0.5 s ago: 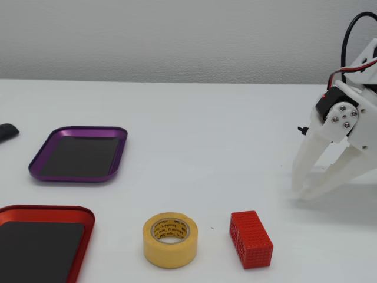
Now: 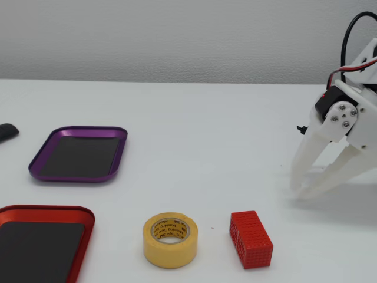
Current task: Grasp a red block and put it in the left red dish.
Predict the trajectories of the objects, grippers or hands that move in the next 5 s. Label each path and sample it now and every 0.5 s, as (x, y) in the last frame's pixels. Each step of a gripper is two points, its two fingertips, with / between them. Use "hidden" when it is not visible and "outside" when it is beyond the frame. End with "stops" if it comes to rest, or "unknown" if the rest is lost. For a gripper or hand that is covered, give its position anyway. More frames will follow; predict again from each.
red block: (251, 239) (251, 239) (251, 239) (251, 239) (251, 239) (258, 238) (221, 199) (120, 112) (29, 172) (26, 203) (9, 234)
white robot gripper: (295, 189)/(301, 198) (277, 201)/(301, 202) (260, 214)/(300, 206) (229, 232)/(289, 220) (221, 240)/(287, 232) (233, 242)/(275, 233) (197, 199)/(238, 193) (96, 96)/(144, 114) (5, 161)/(48, 173) (4, 187)/(47, 194) (3, 171)/(52, 183)

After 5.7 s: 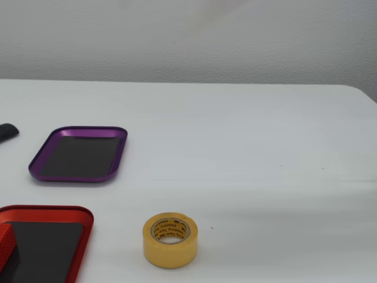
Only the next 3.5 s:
white robot gripper: outside (257, 45)/(294, 85) (269, 140)/(296, 165) (291, 188)/(304, 198) (299, 192)/(306, 198) stops

